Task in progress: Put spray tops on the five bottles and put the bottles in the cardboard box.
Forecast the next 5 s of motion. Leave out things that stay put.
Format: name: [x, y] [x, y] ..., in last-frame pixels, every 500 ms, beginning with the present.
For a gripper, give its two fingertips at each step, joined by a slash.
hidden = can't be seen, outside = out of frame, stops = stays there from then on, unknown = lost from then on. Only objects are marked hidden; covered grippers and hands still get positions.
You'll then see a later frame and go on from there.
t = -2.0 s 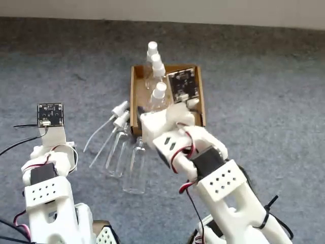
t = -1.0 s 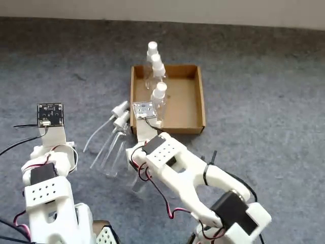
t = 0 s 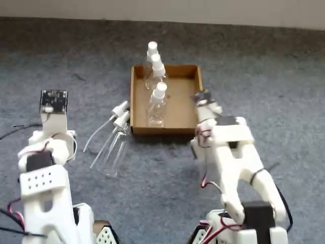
clear plastic bottle: [204, 164] [233, 189] [261, 215] [290, 240] [294, 240] [281, 229] [261, 168] stops
left gripper: [56, 139]/[64, 139] [64, 127]/[75, 128] [73, 115]/[86, 116] [81, 103]/[96, 105] [70, 128]/[88, 130] [61, 149]/[78, 147] [61, 149]/[78, 147] [62, 151]/[79, 149] [64, 126]/[82, 126] [80, 100]/[96, 103] [92, 104]/[108, 108]
right gripper: [197, 159]/[212, 154] [202, 158]/[218, 154] [207, 158]/[223, 153] [212, 158]/[229, 152] [210, 151]/[227, 147] [208, 176]/[224, 169] [208, 176]/[224, 169] [207, 176]/[223, 169] [200, 176]/[216, 167] [221, 159]/[239, 155] [231, 159]/[251, 152]

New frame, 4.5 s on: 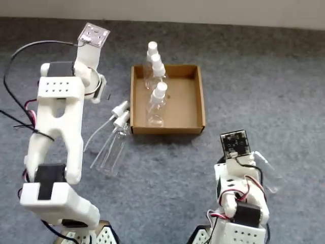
clear plastic bottle: [261, 168] [261, 168] [261, 168] hidden hidden [271, 154] [268, 147] [265, 139] [262, 134] [262, 115] [239, 122]
white spray top with tube: [108, 123] [108, 122] [108, 122] [105, 118] [85, 103] [53, 90] [39, 85] [41, 81] [49, 82] [59, 93] [85, 95]
left gripper: [80, 100]/[96, 103] [92, 104]/[108, 108] [105, 107]/[119, 113] [107, 103]/[117, 108] [85, 85]/[95, 88] [50, 66]/[61, 66] [31, 60]/[43, 59] [32, 55]/[44, 54] [41, 54]/[53, 54] [53, 63]/[66, 65] [83, 65]/[97, 69]
right gripper: [221, 159]/[239, 155] [231, 159]/[251, 152] [241, 160]/[263, 148] [246, 162]/[266, 151] [248, 157]/[267, 149] [258, 130]/[276, 125] [249, 117]/[270, 110] [245, 118]/[265, 110] [243, 119]/[261, 112] [249, 101]/[266, 98] [241, 83]/[258, 84]

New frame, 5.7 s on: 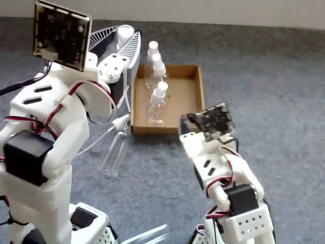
clear plastic bottle: [145, 237] [152, 234] [152, 234] [152, 234] [152, 234] [151, 233] [150, 232] hidden hidden [235, 152] [229, 164]
white spray top with tube: [125, 58] [89, 87] [67, 113] [69, 120] [71, 122] [67, 123] [63, 123] [63, 123] [64, 124] [67, 134] [72, 135]
left gripper: [118, 26]/[139, 31] [83, 59]/[99, 62] [63, 90]/[75, 92] [64, 98]/[75, 99] [65, 99]/[76, 99] [60, 99]/[70, 99] [55, 100]/[66, 99] [55, 100]/[66, 99] [56, 101]/[67, 101] [60, 109]/[71, 109] [66, 111]/[77, 111]
right gripper: [183, 116]/[190, 114] [215, 132]/[224, 129] [224, 148]/[237, 145] [220, 164]/[235, 161] [216, 176]/[232, 173] stops

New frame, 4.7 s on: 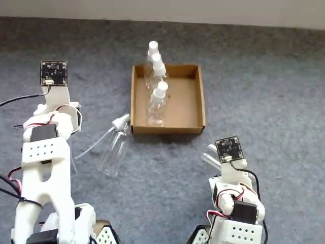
clear plastic bottle: [228, 163] [230, 164] [231, 163] [230, 162] [231, 161] [236, 144] [237, 138] [233, 165] [230, 172] [241, 162] hidden
white spray top with tube: [69, 135] [74, 136] [78, 136] [78, 136] [78, 136] [78, 136] [78, 136] [78, 136] [78, 136] [79, 137] [80, 138]
left gripper: [62, 111]/[73, 110] [68, 111]/[79, 112] [72, 112]/[82, 113] stops
right gripper: [216, 177]/[232, 174] [213, 177]/[228, 172] [220, 177]/[237, 175] [230, 171]/[247, 176] [227, 164]/[242, 175] [232, 146]/[245, 159] [247, 145]/[264, 148] [251, 147]/[270, 173] [234, 158]/[250, 177] [237, 152]/[255, 163] [240, 138]/[259, 138]

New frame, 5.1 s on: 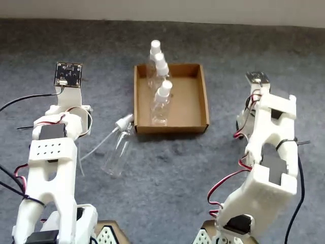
clear plastic bottle: hidden [241, 158] [241, 158] [240, 163] [237, 167] [236, 164] [247, 154] [258, 145] [258, 143] [258, 141] [255, 140]
right gripper: [241, 135]/[259, 133] [236, 120]/[256, 115] [236, 125]/[256, 120] [242, 145]/[261, 144] [238, 148]/[257, 148] [230, 147]/[250, 148] [234, 140]/[253, 136] [238, 134]/[256, 124] [239, 131]/[256, 123] [240, 129]/[256, 121] [236, 127]/[253, 119]

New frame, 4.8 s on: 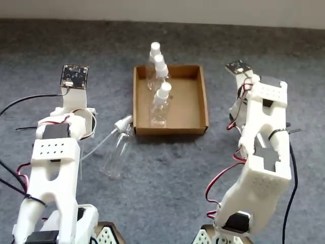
clear plastic bottle: [255, 140] [255, 140] [255, 141] [247, 118] [234, 102] [206, 116] [182, 127] [182, 129] [182, 131] [184, 132] [186, 130]
white spray top with tube: [82, 141] [82, 141] [82, 141] [84, 124] [93, 104] [129, 80] [166, 62] [176, 70] [185, 77] [196, 84] [184, 60]
left gripper: [77, 117]/[87, 118] [77, 117]/[87, 118] [77, 117]/[87, 118] [78, 98]/[90, 100] [87, 78]/[101, 81] [123, 52]/[142, 59] [161, 33]/[184, 44] [174, 43]/[194, 53] [184, 51]/[203, 60] [196, 60]/[215, 70] [177, 37]/[197, 46]
right gripper: [237, 128]/[253, 120] [236, 126]/[252, 118] [237, 129]/[254, 121] [232, 102]/[251, 98] [222, 85]/[242, 83] [193, 106]/[216, 99] [169, 121]/[192, 111] [169, 123]/[192, 113] [169, 124]/[192, 114] [170, 125]/[194, 116] [174, 121]/[198, 113]

